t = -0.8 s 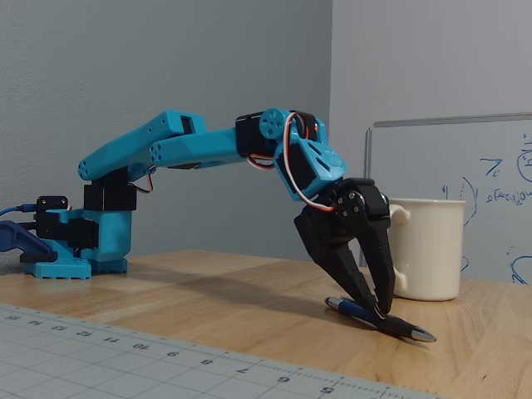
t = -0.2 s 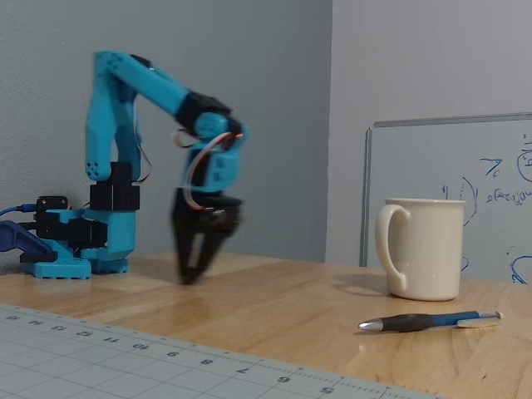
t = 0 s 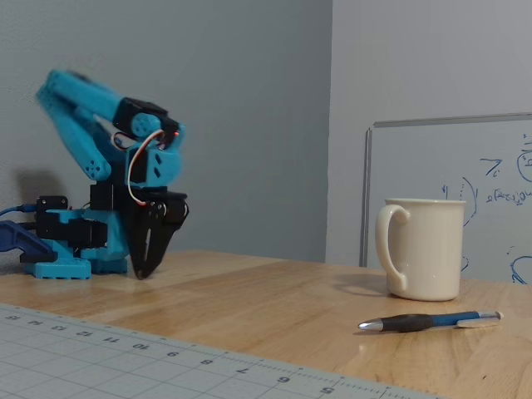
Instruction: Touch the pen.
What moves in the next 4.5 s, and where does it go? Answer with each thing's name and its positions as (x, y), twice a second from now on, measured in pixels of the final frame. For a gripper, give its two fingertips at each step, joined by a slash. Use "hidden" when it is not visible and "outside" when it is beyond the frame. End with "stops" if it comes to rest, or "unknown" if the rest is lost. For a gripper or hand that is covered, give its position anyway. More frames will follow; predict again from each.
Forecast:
black gripper: (140, 279)/(144, 278) (170, 274)/(175, 271) (182, 266)/(186, 263) (199, 257)/(204, 253) (265, 244)/(269, 240) (330, 232)/(335, 227) (358, 262)/(363, 256) (386, 292)/(391, 286) (409, 316)/(413, 309) (409, 316)/(413, 309)

